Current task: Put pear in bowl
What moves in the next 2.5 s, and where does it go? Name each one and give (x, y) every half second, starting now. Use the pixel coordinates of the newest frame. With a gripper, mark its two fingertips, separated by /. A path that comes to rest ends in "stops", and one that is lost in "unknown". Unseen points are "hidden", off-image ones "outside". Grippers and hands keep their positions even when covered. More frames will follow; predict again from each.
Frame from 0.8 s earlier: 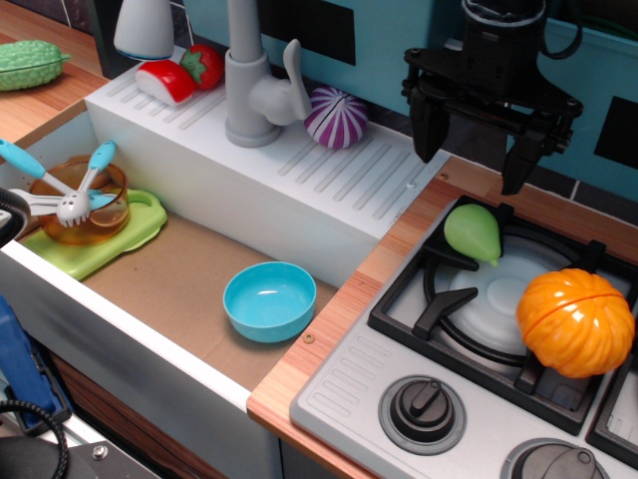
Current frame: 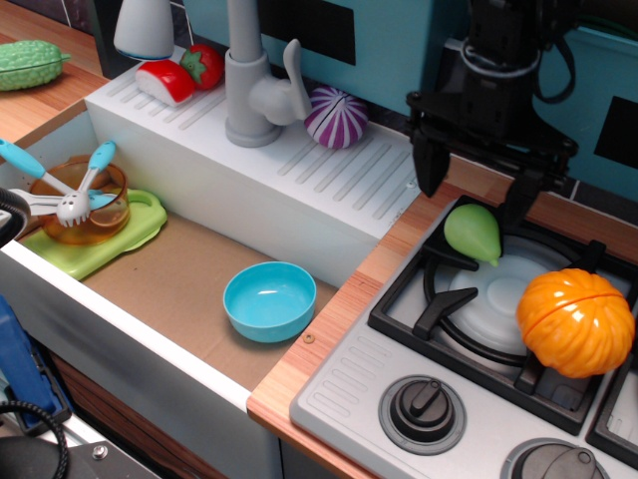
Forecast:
green toy pear: (473, 234) (471, 234) (469, 234) (446, 238) (331, 261) (262, 282)
black robot gripper: (429, 195)/(509, 228) (437, 219)/(514, 245) (435, 238)/(501, 260) (422, 243)/(481, 264) (362, 231)/(403, 252) (323, 234)/(339, 244)

